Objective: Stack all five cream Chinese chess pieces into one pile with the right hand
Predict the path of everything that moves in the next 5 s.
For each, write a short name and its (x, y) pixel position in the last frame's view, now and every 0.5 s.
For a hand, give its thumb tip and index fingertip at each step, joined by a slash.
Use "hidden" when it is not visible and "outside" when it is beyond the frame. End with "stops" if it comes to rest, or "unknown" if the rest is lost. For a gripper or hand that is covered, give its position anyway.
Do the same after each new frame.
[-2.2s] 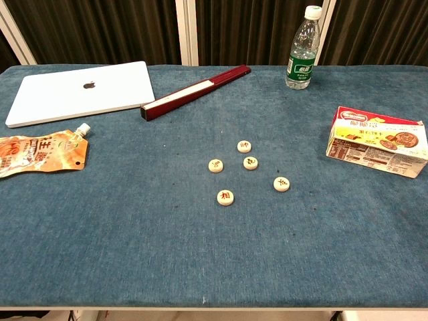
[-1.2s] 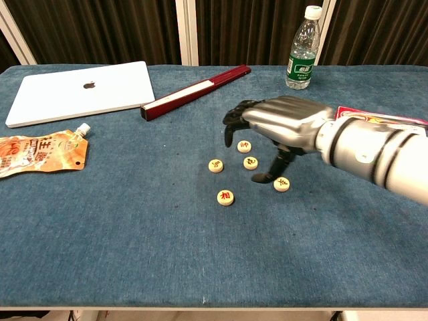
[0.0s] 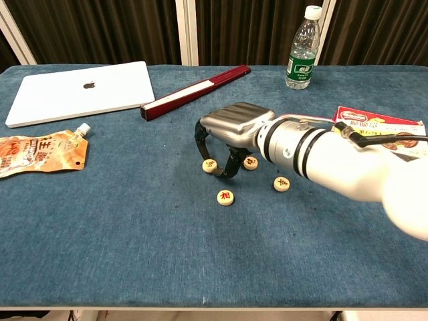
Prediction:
cream chess piece with black 马 character: (209, 166) (234, 181) (223, 192) stops
cream chess piece with black 卒 character: (282, 184) (282, 184) (282, 184) (282, 184) (282, 184) (282, 184) (281, 183) (260, 179) (238, 181) (226, 187) (224, 187)
right robot hand: (215, 172)/(207, 159) (241, 188)/(230, 175) (231, 198)/(219, 185) (233, 200)/(221, 189) (259, 193)/(234, 171) (289, 186)/(268, 164) (287, 191)/(272, 175) (267, 184)/(255, 172) (245, 186)/(232, 173) (233, 192)/(219, 179) (238, 186)/(216, 169)

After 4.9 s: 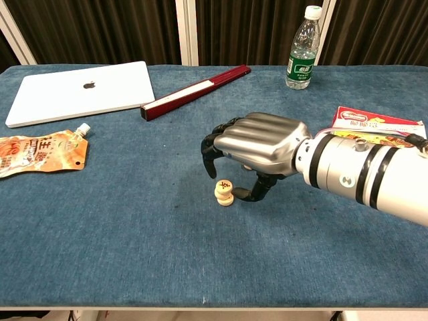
cream chess piece with black 炮 character: (250, 163) (250, 163) (250, 163) (247, 164) (229, 167) (229, 179) (227, 182) stops
right robot hand: (234, 192)/(213, 177) (252, 169)/(228, 147) (255, 169)/(239, 154) (253, 169)/(243, 158) (237, 171)/(225, 160) (236, 183)/(224, 172) (234, 184)/(221, 175) (245, 167)/(224, 148) (252, 155)/(232, 133) (249, 154)/(237, 138) (245, 157)/(235, 144)

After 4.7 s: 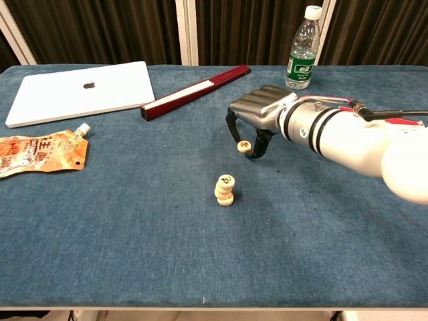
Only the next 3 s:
cream chess piece with red 帅 character: (244, 146) (238, 150) (234, 159) (231, 174) (228, 177) stops
right robot hand: (247, 154)/(239, 141) (243, 159)/(232, 145) (239, 168)/(227, 154) (237, 182)/(224, 170) (236, 186)/(217, 171) (252, 180)/(214, 149) (292, 135)/(253, 90)

